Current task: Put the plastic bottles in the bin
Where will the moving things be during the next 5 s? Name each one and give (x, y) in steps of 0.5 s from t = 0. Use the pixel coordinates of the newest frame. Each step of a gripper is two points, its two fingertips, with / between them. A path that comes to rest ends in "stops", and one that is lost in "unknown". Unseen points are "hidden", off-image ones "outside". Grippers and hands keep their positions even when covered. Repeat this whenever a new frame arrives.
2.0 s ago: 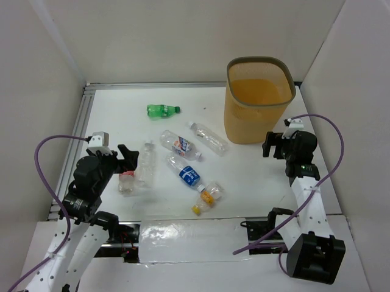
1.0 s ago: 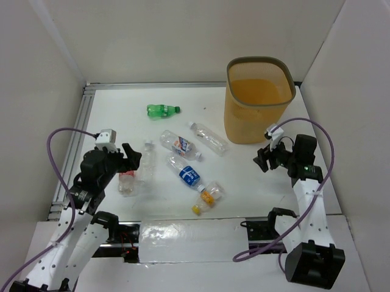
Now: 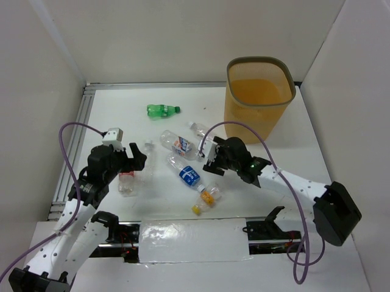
clear unlabeled bottle with white cap: (208, 137) (208, 137) (208, 137) (208, 137) (205, 135) (187, 93) (227, 66) (256, 62) (249, 105) (247, 113) (247, 113)
clear unlabeled bottle with white cap: (146, 164) (146, 164) (146, 164) (146, 164) (146, 164) (146, 164) (146, 164) (146, 164) (146, 164) (145, 161) (150, 136)
robot's left gripper: (126, 156)/(145, 156) (126, 156)/(146, 156) (127, 156)/(146, 156) (127, 157)/(146, 156) (129, 158)/(148, 159) (129, 159)/(149, 160) (131, 157)/(151, 158) (134, 155)/(153, 156) (132, 155)/(151, 155) (139, 157)/(152, 158) (141, 144)/(154, 145)
robot's right gripper: (211, 164)/(218, 146) (200, 147)/(208, 129) (207, 146)/(216, 130) (204, 148)/(211, 135) (202, 146)/(208, 135) (185, 108)/(193, 95) (205, 71)/(217, 59) (249, 74)/(263, 67) (254, 79)/(273, 70) (258, 84)/(276, 74) (254, 92)/(269, 80)

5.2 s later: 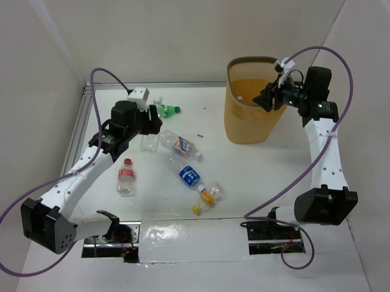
clear unlabeled bottle with white cap: (152, 126) (198, 91) (231, 74) (248, 66) (249, 85) (244, 113) stops
clear bottle with blue, orange and white label: (180, 145) (180, 145) (180, 145) (180, 145) (180, 145) (180, 145) (180, 145) (180, 145) (180, 145) (179, 145) (176, 125)
robot's left gripper: (148, 120)/(162, 122) (197, 82)/(210, 88) (230, 68)/(241, 70) (246, 61)/(257, 61) (243, 66)/(261, 66) (225, 68)/(245, 72) (147, 118)/(169, 119) (118, 156)/(140, 153) (114, 165)/(137, 162) (115, 171)/(138, 167) (120, 173)/(142, 169)
robot's right gripper: (253, 99)/(260, 92) (244, 117)/(256, 100) (247, 131)/(256, 117) (247, 148)/(257, 133) (245, 154)/(257, 135) (243, 161)/(251, 140) (218, 171)/(221, 149) (196, 157)/(204, 139) (184, 155)/(194, 140) (183, 159)/(191, 146) (179, 152)/(185, 141)

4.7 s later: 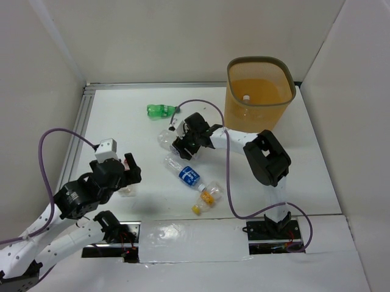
clear bottle with blue, orange and white label: (177, 145) (175, 113) (209, 72) (247, 73) (248, 101) (245, 109) stops
clear bottle with blue label: (185, 172) (185, 172) (185, 172) (185, 172) (185, 172) (188, 170) (196, 154) (212, 109) (240, 66) (250, 75) (254, 86)
robot's left gripper: (118, 173)/(140, 169) (123, 172)/(144, 169) (128, 171)/(149, 169) (150, 172)/(170, 165) (165, 171)/(181, 160) (178, 172)/(192, 162) (189, 157)/(197, 152) (203, 107)/(211, 103) (232, 60)/(240, 56) (236, 70)/(254, 67) (211, 68)/(233, 68)
robot's right gripper: (181, 157)/(188, 146) (178, 135)/(185, 124) (204, 84)/(214, 72) (251, 76)/(265, 69) (260, 91)/(276, 83) (261, 107)/(276, 95) (261, 120)/(273, 101) (263, 124)/(264, 124) (259, 141)/(260, 140) (253, 161)/(258, 140) (228, 195)/(220, 173)

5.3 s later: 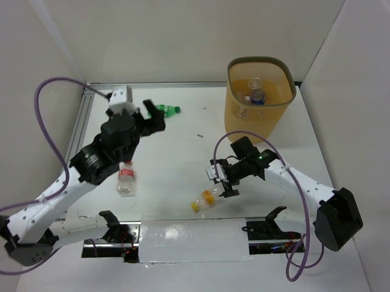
small bottle with yellow cap and orange label: (209, 198) (208, 198) (199, 166) (216, 108) (241, 82) (245, 99) stops
clear bottle with red cap and label: (126, 179) (126, 179) (126, 179) (126, 179) (126, 179) (127, 179) (137, 160) (169, 118) (227, 78) (245, 76) (251, 95)
robot's left gripper: (141, 115)/(164, 111) (110, 159)/(133, 152) (111, 166)/(133, 162) (109, 164)/(130, 159) (115, 169)/(135, 165) (117, 174)/(136, 170) (121, 171)/(136, 169) (164, 109)/(179, 109) (226, 69)/(238, 70) (243, 66)/(253, 65) (241, 69)/(257, 68)
robot's right gripper: (219, 195)/(211, 175) (221, 199)/(215, 182) (211, 179)/(207, 163) (220, 106)/(228, 87) (251, 89)/(265, 78) (265, 88)/(282, 78) (264, 91)/(279, 78) (258, 106)/(265, 93) (256, 125)/(263, 110) (253, 142)/(259, 125) (251, 148)/(259, 128)

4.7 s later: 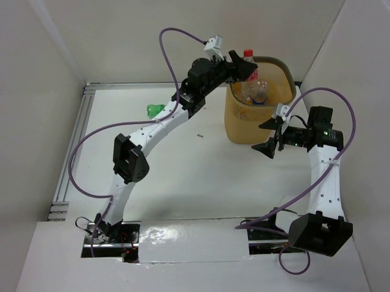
clear bottle with red cap and label: (249, 77) (252, 110) stops
green plastic bottle: (163, 111) (163, 111) (163, 111) (163, 111) (163, 111) (163, 111) (164, 112) (167, 113) (169, 123) (184, 105) (216, 88)
robot's left gripper: (242, 66)/(256, 65) (239, 67)/(256, 67) (161, 59)/(180, 54) (155, 96)/(173, 100) (162, 102)/(177, 112) (158, 103)/(171, 115) (154, 105)/(167, 116) (161, 111)/(170, 118) (164, 124)/(175, 127) (179, 105)/(191, 110) (209, 83)/(221, 89)
robot's right gripper: (252, 146)/(259, 126) (251, 148)/(259, 127) (251, 150)/(258, 128) (247, 159)/(251, 138) (245, 163)/(250, 142) (246, 163)/(250, 142) (246, 163)/(250, 142) (246, 163)/(251, 142) (247, 162)/(252, 140) (247, 160)/(255, 140) (248, 162)/(258, 143)

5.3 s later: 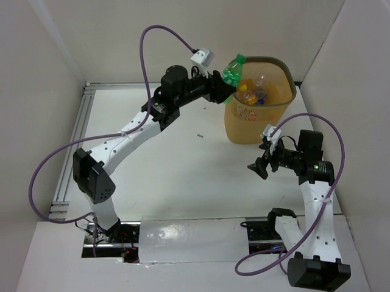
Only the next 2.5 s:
green plastic bottle: (232, 78) (250, 71) (255, 78) (259, 96) (267, 105) (267, 105)
robot's left gripper: (225, 82)/(236, 88) (247, 74)/(257, 80) (248, 72)/(259, 76) (246, 66)/(264, 71) (210, 68)/(230, 79) (157, 120)/(176, 128)
robot's right gripper: (248, 165)/(259, 147) (247, 168)/(258, 150) (248, 170)/(260, 151) (249, 170)/(261, 152) (251, 164)/(266, 148) (255, 154)/(274, 144)

